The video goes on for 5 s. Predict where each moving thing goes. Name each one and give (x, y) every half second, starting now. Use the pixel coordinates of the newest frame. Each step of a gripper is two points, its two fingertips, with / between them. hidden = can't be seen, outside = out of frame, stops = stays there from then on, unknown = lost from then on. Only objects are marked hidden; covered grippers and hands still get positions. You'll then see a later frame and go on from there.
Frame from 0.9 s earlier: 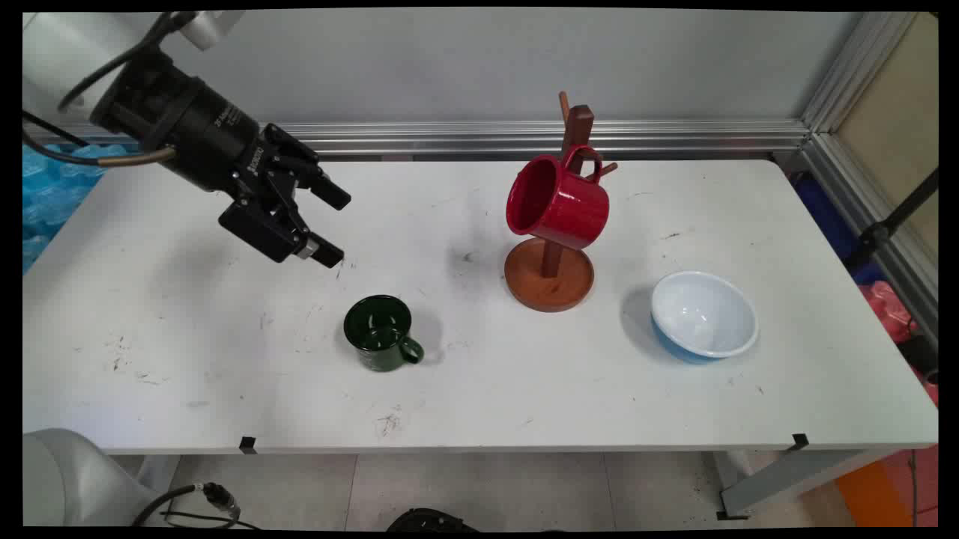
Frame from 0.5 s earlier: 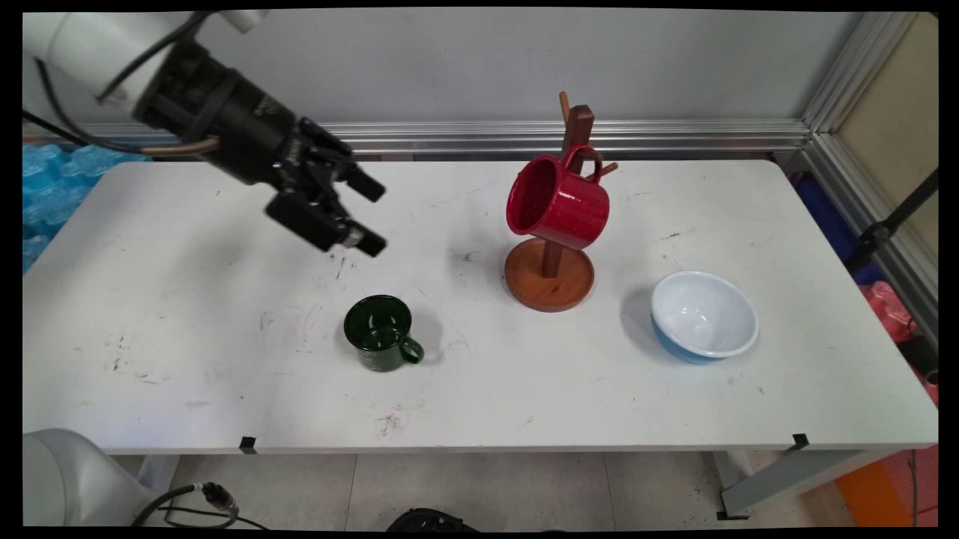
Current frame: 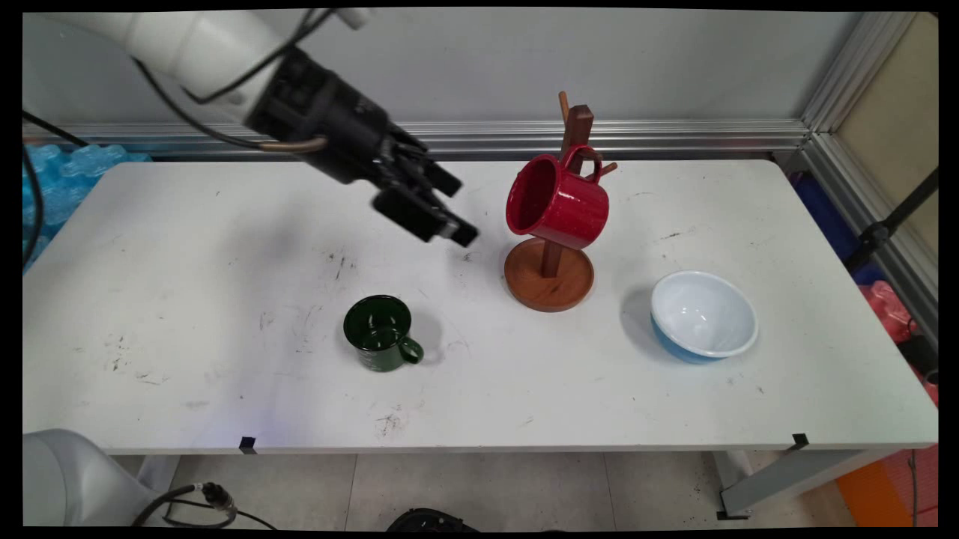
red mug: (559, 201) (559, 201) (559, 201) (559, 201) (559, 201) (562, 202) (570, 206) (575, 210) (587, 217) (596, 231) (548, 245)
robot gripper: (474, 238)/(457, 189) (542, 244)/(522, 201) (589, 252)/(563, 209) (609, 252)/(582, 211) (612, 248)/(584, 208) (605, 240)/(586, 214) (596, 232)/(589, 222) (599, 234)/(593, 227) (613, 245)/(607, 237) (623, 262)/(617, 253) (571, 277)/(566, 268)

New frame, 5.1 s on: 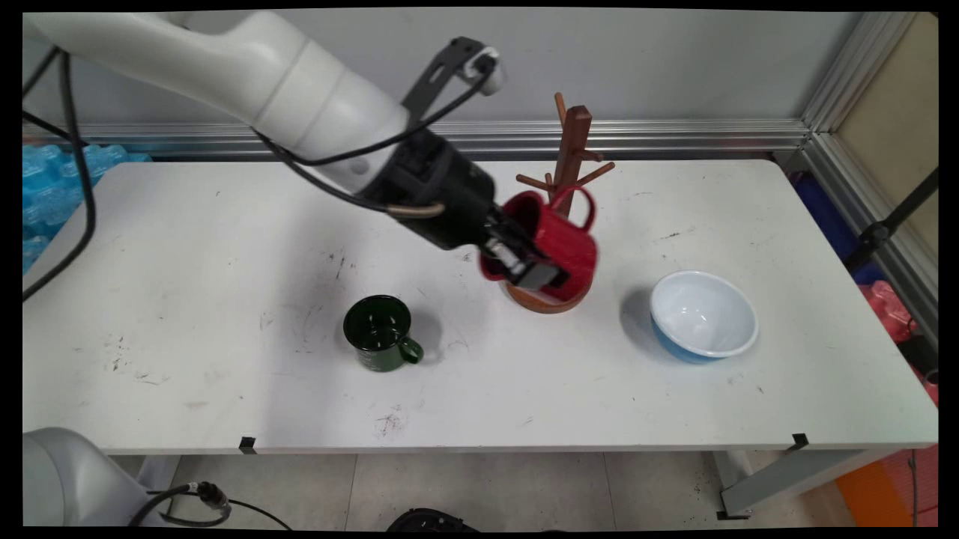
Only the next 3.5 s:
red mug: (541, 247) (465, 225) (412, 199) (372, 173) (361, 185) (357, 206) (359, 222) (366, 234)
robot gripper: (563, 279)/(559, 269) (481, 256)/(479, 247) (426, 230)/(425, 222) (384, 203)/(383, 195) (371, 215)/(369, 207) (364, 236)/(363, 228) (365, 252)/(364, 244) (372, 263)/(370, 255)

